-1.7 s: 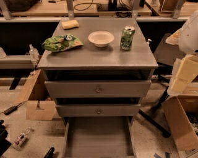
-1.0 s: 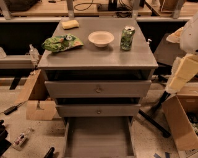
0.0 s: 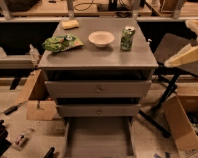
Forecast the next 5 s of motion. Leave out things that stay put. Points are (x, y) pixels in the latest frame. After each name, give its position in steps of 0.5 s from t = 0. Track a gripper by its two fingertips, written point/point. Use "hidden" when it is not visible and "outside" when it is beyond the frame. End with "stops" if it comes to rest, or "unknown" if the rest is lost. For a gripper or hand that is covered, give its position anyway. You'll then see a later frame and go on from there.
white gripper with yellow fingers: (165, 64)/(187, 23) (159, 56)/(184, 20) (155, 52)/(181, 20) (149, 50)/(174, 20) (140, 46)/(164, 20) (131, 41)/(153, 20) (124, 40)/(146, 22) (120, 41)/(140, 26) (120, 39)/(134, 29) (120, 37)/(130, 29) (123, 36)/(132, 27)

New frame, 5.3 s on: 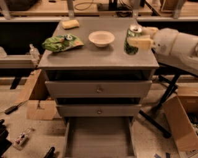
green soda can: (133, 39) (139, 53) (142, 69) (134, 83) (124, 104) (116, 115) (112, 119) (105, 125) (99, 131) (94, 133) (91, 134)
white gripper with yellow fingers: (128, 41)/(140, 29) (133, 55)/(146, 42) (137, 73)/(149, 57) (129, 87)/(141, 72) (120, 108)/(127, 93) (112, 119)/(118, 106) (109, 122)/(114, 110) (102, 128)/(107, 117) (96, 135)/(100, 123) (91, 136)/(95, 126) (88, 138)/(92, 127)

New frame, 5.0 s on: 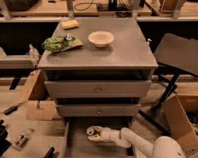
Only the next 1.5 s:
green soda can: (91, 134) (90, 134) (89, 134) (94, 139)
white gripper with yellow fingers: (88, 138)/(92, 127) (87, 138)/(91, 128) (86, 138)/(91, 128) (87, 144)/(93, 123)

